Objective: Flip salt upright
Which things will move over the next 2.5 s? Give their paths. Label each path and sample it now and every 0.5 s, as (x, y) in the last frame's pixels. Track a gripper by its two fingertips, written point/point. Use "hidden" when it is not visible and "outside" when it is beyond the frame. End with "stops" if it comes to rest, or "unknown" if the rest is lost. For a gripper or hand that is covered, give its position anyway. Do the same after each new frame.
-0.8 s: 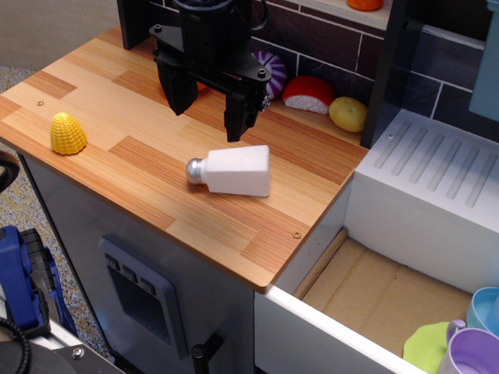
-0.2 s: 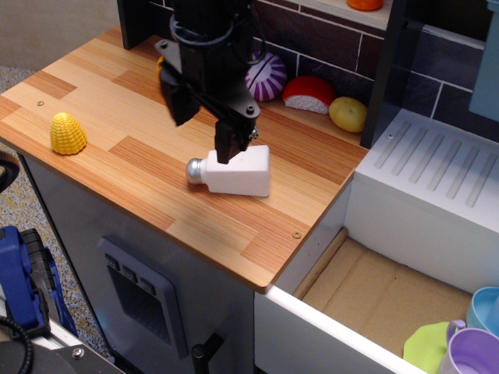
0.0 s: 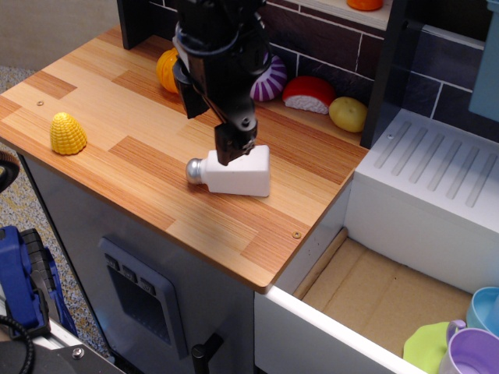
white salt shaker with silver cap: (232, 171) (232, 171) (232, 171) (233, 170) (233, 170) (235, 160)
black robot gripper: (190, 118)/(224, 164) (198, 125)/(220, 172) (208, 138)/(228, 182) (208, 153)/(228, 198) (203, 170)/(218, 202) (200, 163)/(225, 185)

